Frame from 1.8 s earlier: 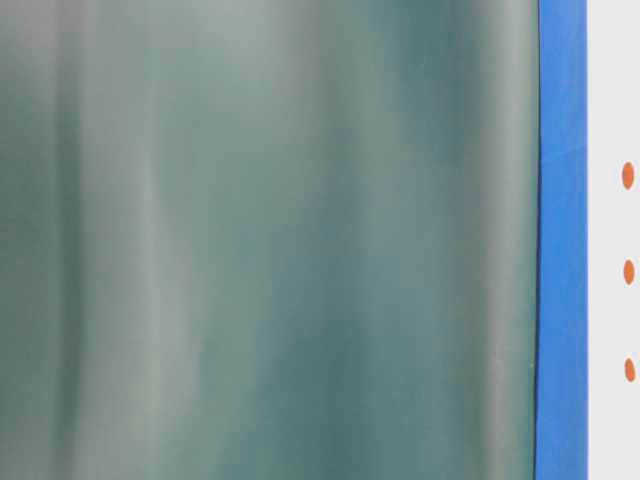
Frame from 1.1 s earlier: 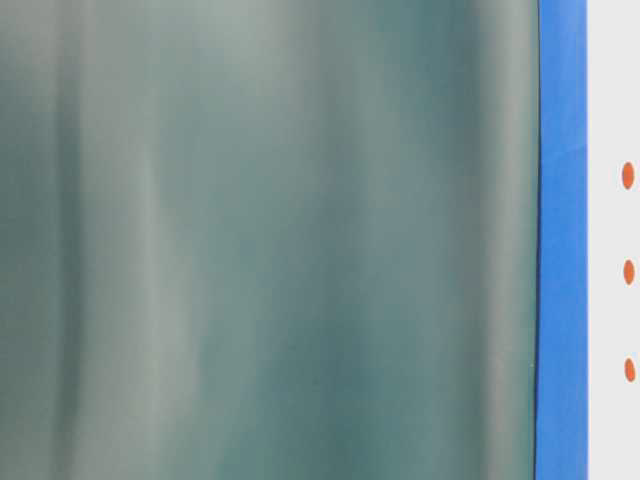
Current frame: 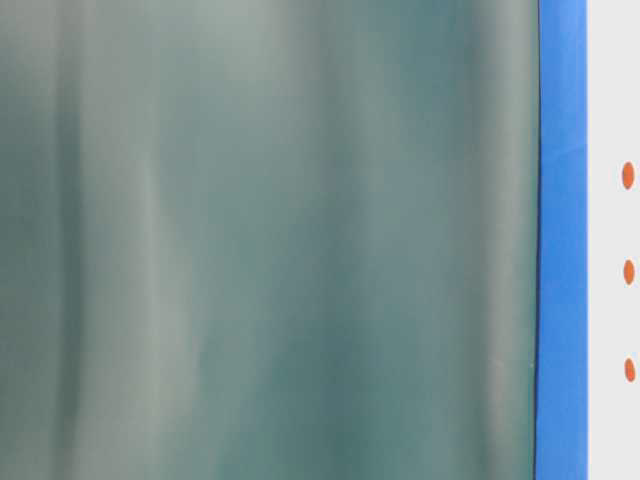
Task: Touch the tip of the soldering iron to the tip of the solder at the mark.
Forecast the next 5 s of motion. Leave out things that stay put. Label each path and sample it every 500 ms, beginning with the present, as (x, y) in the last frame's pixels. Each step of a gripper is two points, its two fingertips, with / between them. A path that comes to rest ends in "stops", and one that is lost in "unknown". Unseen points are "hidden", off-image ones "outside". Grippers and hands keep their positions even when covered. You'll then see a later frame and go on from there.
red-handled soldering iron: hidden hidden hidden hidden hidden hidden hidden hidden (518, 92) (533, 121) (550, 154)
yellow solder wire: hidden hidden hidden hidden hidden hidden hidden hidden (583, 420) (603, 437) (621, 432)
right gripper: outside outside outside outside outside outside outside outside (537, 33)/(529, 36) (553, 76)/(545, 79) (571, 125)/(563, 127)

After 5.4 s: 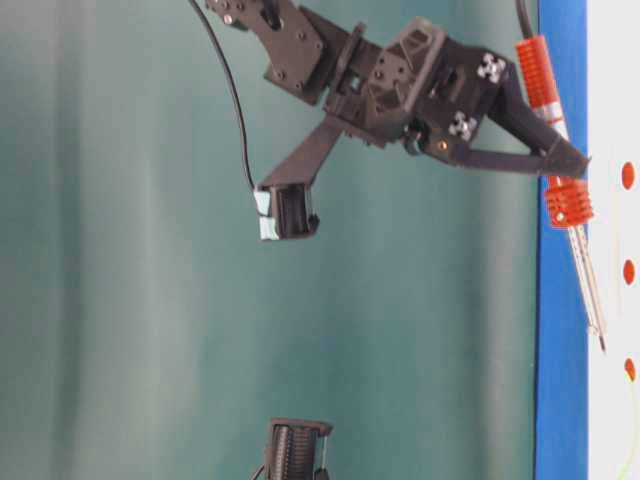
red-handled soldering iron: (564, 182) (572, 187) (581, 192) (584, 194) (585, 194) (585, 194) (584, 194) (580, 188) (562, 158) (544, 129) (534, 112)
yellow solder wire: (636, 428) (636, 428) (636, 428) (636, 428) (627, 429) (587, 433) (548, 437) (519, 439) (526, 435) (534, 430) (576, 397)
right gripper: (586, 166)/(578, 168) (595, 171)/(586, 173) (604, 176)/(595, 178) (607, 178)/(598, 180) (607, 178)/(598, 180) (607, 178)/(598, 180) (607, 178)/(598, 180) (602, 168)/(594, 170) (582, 125)/(574, 127) (562, 81)/(554, 84) (550, 56)/(542, 59)

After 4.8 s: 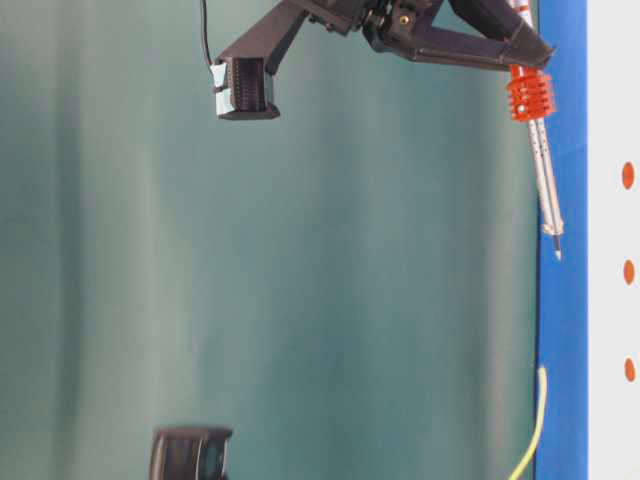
red-handled soldering iron: (534, 112) (534, 112) (548, 111) (581, 108) (588, 110) stops
yellow solder wire: (538, 428) (628, 354) (635, 358) (637, 368) (637, 367) (635, 361) (634, 356) (634, 356) (634, 356) (628, 366) (567, 382)
left gripper: outside (612, 401)/(606, 388) (631, 398)/(624, 384) (635, 407)/(629, 393) (634, 406)/(628, 392) (631, 400)/(625, 386) (629, 396)/(622, 382) (629, 397)/(622, 383) (629, 397)/(622, 383) (617, 407)/(611, 393) (550, 441)/(544, 427)
right gripper: (550, 56)/(542, 59) (550, 56)/(542, 59) (564, 58)/(556, 61) (599, 65)/(590, 68) (607, 69)/(598, 72) stops

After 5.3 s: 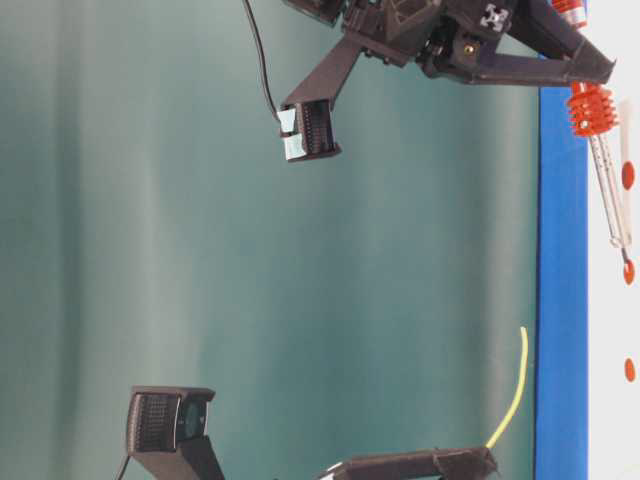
red-handled soldering iron: (592, 112) (555, 74) (559, 64) (561, 60) (583, 60) (596, 60) (599, 60) (604, 61) stops
yellow solder wire: (518, 394) (519, 394) (513, 378) (547, 338) (575, 317) stops
left gripper: (497, 467)/(491, 453) (497, 467)/(491, 453) (509, 414)/(502, 402) (575, 330)/(568, 317) (622, 289)/(615, 275) stops
right gripper: (612, 70)/(603, 73) (566, 1)/(557, 3) outside outside outside outside outside outside outside outside outside

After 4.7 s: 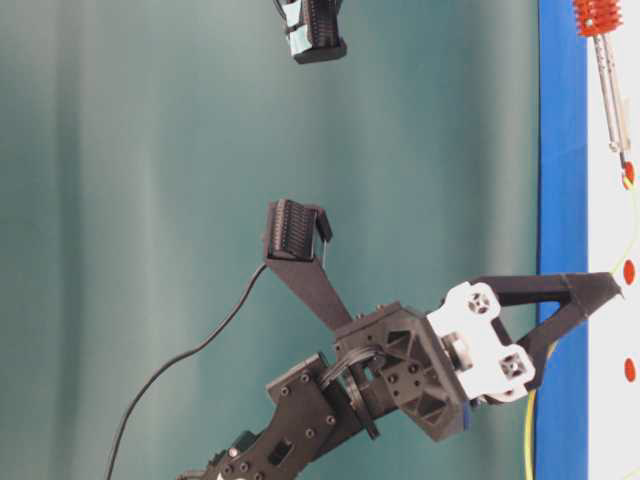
red-handled soldering iron: (605, 62) (605, 62) (605, 62) (605, 62) (602, 61) (567, 58) (484, 63) (462, 74) hidden hidden hidden
yellow solder wire: (573, 320) (573, 320) (572, 319) (556, 327) (502, 358) (499, 374) (515, 375) (541, 408) hidden hidden hidden
left gripper: (620, 290)/(613, 277) (620, 291)/(613, 278) (620, 290)/(613, 277) (597, 306)/(589, 293) (516, 368)/(508, 355) (497, 411)/(489, 397) (492, 436)/(483, 422) outside outside outside outside

